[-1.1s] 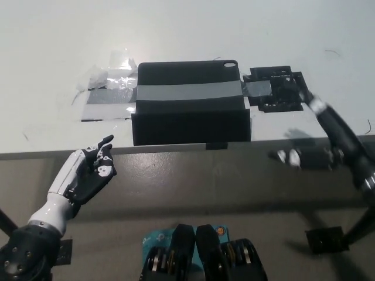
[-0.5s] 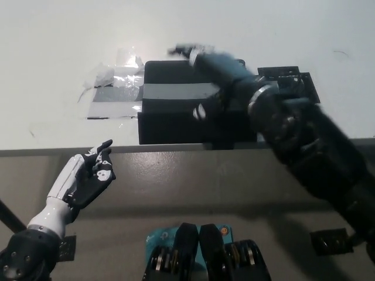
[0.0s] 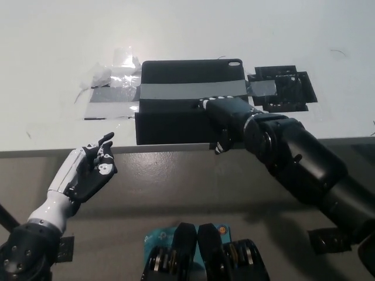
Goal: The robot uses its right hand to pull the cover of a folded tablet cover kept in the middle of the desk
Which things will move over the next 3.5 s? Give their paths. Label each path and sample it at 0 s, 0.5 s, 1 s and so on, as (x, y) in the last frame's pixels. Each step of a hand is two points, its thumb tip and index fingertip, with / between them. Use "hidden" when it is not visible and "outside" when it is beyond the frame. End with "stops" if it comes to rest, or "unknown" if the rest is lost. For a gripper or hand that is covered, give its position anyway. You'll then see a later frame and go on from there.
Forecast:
black folding tablet cover: (194, 102) (194, 102) (194, 111) (197, 113) (193, 117) stops
left robot hand: (111, 143)/(113, 134) (114, 141)/(116, 132) (113, 137)/(116, 128) (112, 133)/(115, 124) (112, 133)/(115, 124) (111, 139)/(114, 130) (111, 142)/(113, 133) (110, 142)/(112, 133)
right robot hand: (216, 153)/(196, 105) (223, 150)/(208, 105) (209, 164)/(198, 127) (227, 204)/(213, 153) (277, 189)/(269, 155) (324, 173)/(328, 142) (318, 165)/(328, 128) (321, 155)/(328, 120)

